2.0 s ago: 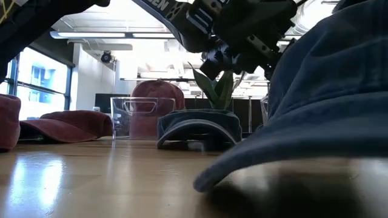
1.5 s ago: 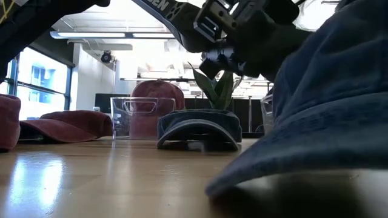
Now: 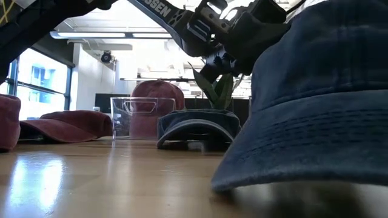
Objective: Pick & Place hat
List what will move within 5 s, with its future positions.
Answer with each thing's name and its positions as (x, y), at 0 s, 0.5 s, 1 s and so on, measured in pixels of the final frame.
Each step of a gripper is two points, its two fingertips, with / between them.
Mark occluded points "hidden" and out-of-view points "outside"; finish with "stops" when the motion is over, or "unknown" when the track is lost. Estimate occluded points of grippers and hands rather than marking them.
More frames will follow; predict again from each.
dark blue baseball cap: (318, 104) (321, 102) (333, 81) (341, 61) (324, 63) (316, 70) (322, 84) (323, 85) (324, 87) (324, 88) (321, 90)
robot's left gripper: (292, 22)/(286, 16) (288, 52)/(276, 38) outside outside (137, 0)/outside (159, 62)/(149, 56) (163, 61)/(153, 55) (166, 61)/(157, 55) (175, 52)/(166, 45) (179, 49)/(170, 42) (177, 46)/(168, 39)
robot's right gripper: (360, 13)/(327, 58) outside/(336, 36) outside outside (327, 1)/(327, 1) (317, 24)/(316, 24) (326, 57)/(325, 57) (329, 70)/(327, 70) (314, 48)/(309, 53) (314, 42)/(313, 43) (304, 31)/(300, 45)

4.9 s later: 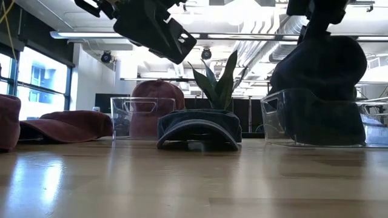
maroon baseball cap: (8, 122) (8, 122) (7, 125) (5, 127) (4, 128) (0, 131) hidden hidden hidden hidden hidden
robot's left gripper: (177, 46)/(167, 39) (162, 59)/(155, 56) (99, 48)/(93, 46) (1, 72)/outside outside outside outside outside outside (11, 40)/(10, 40) (102, 33)/(102, 33)
robot's right gripper: (306, 35)/(302, 47) (285, 23)/(282, 32) (230, 15)/(225, 23) (215, 58)/(207, 62) (195, 40)/(185, 44) (199, 34)/(187, 40) (205, 32)/(191, 39) (205, 37)/(192, 43) (208, 41)/(194, 47) (204, 42)/(192, 47) (206, 44)/(193, 49)

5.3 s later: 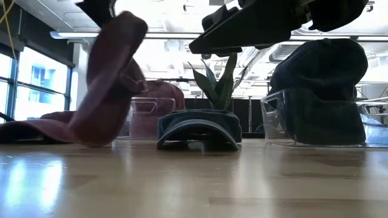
maroon baseball cap: (109, 84) (110, 98) (111, 112) (112, 126) (130, 128) (130, 128) (112, 128) (130, 125) (125, 126) (119, 128) (119, 128)
robot's left gripper: (118, 31)/(118, 31) (124, 54)/(124, 54) (113, 122)/(109, 123) (85, 80)/(72, 80) (176, 102)/(176, 102) (134, 104)/(134, 104) (87, 138)/(86, 139) (117, 96)/(117, 96) (94, 114)/(94, 114) (98, 94)/(89, 92) (93, 144)/(61, 154)
robot's right gripper: (205, 43)/(192, 48) (211, 51)/(197, 56) (213, 48)/(199, 54) (214, 50)/(200, 57) (226, 39)/(214, 44) (195, 100)/(203, 105) (193, 106)/(194, 105) (193, 93)/(194, 93) (194, 96)/(194, 96) stops

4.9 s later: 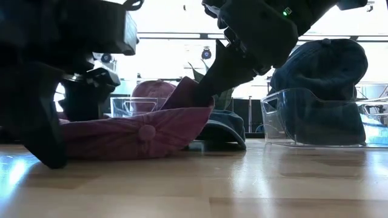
maroon baseball cap: (120, 128) (115, 124) (124, 109) (123, 110) (118, 111) (115, 113) (114, 116) (120, 74) (85, 79) (94, 102) (80, 109)
robot's left gripper: (99, 140)/(64, 150) (91, 116)/(90, 116) (98, 77)/(98, 77) (101, 76)/(100, 76) (87, 84)/(65, 81) (138, 113)/(120, 119) (127, 119)/(109, 125) (113, 6)/(111, 4) outside (111, 47)/(108, 43) (79, 71)/(58, 49)
robot's right gripper: (195, 98)/(195, 98) (197, 103)/(197, 102) (189, 50)/(177, 46) (175, 124)/(170, 116) (165, 98)/(164, 98) (163, 97)/(162, 97) (165, 78)/(161, 87) (232, 41)/(218, 53) (250, 73)/(234, 78) (218, 58)/(208, 70) (179, 58)/(176, 74)

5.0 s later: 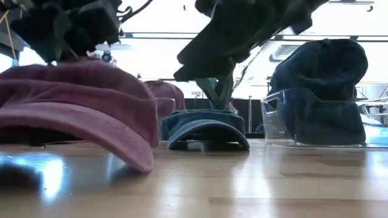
maroon baseball cap: (80, 109) (85, 106) (90, 102) (92, 103) (94, 102) (96, 100) (103, 102) (103, 103) (116, 104) (120, 105) (123, 108)
robot's left gripper: (79, 71)/(58, 49) (60, 73)/(41, 56) (97, 53)/(82, 34) (106, 26)/(94, 11) (115, 16)/(114, 14) (119, 7)/outside outside outside outside outside outside
robot's right gripper: (179, 58)/(176, 74) (171, 37)/(166, 58) (181, 34)/(171, 57) (174, 48)/(168, 66) (175, 9)/(152, 38) (165, 23)/(164, 25) (193, 4)/(192, 5) outside outside outside outside

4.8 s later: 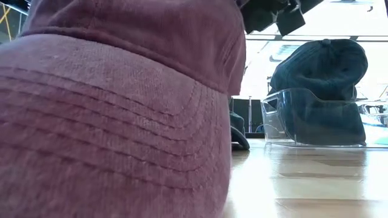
maroon baseball cap: (120, 107) (129, 109) (126, 108) (127, 101) (128, 98) (125, 104) (130, 73) (133, 42) (142, 63) (151, 84) (154, 95)
robot's left gripper: outside (121, 7)/outside (139, 21)/outside (151, 12)/outside (167, 28)/outside outside outside outside (157, 22)/(157, 22) (161, 42)/(161, 42) (160, 68)/(160, 68)
robot's right gripper: outside/(187, 8) outside (184, 13)/(183, 15) (186, 21)/(185, 23) (181, 25)/(181, 25) (197, 29)/(187, 45) (252, 64)/(240, 77) (240, 51)/(229, 65) (236, 52)/(226, 65) stops

